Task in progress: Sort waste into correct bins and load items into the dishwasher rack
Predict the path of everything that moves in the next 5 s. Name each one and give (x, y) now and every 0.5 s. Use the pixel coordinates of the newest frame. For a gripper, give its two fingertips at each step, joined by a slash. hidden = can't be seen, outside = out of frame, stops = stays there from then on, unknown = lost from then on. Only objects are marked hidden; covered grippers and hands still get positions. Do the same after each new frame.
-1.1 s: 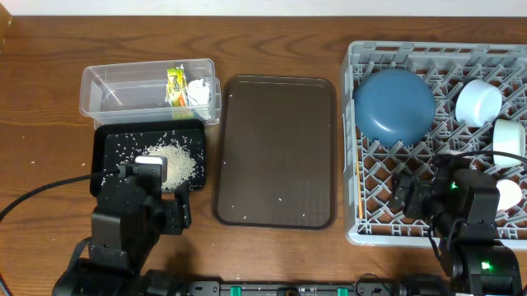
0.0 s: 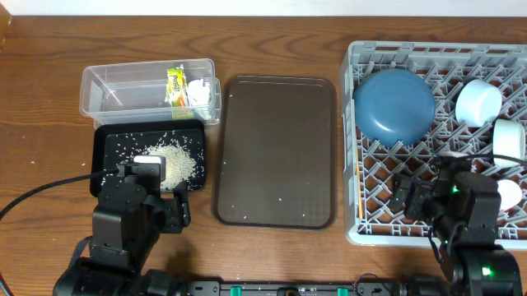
robot's left gripper: (150, 182)/(186, 183) (150, 182)/(186, 183) (150, 181)/(186, 183) (150, 181)/(186, 183) (150, 181)/(186, 183) (150, 181)/(186, 183) (145, 186)/(181, 186) (142, 199)/(175, 195) (147, 167)/(179, 164) (154, 168)/(185, 167) (154, 168)/(185, 167)
robot's right gripper: (393, 178)/(438, 184) (393, 179)/(438, 183) (388, 167)/(433, 168) (385, 169)/(432, 165) stops

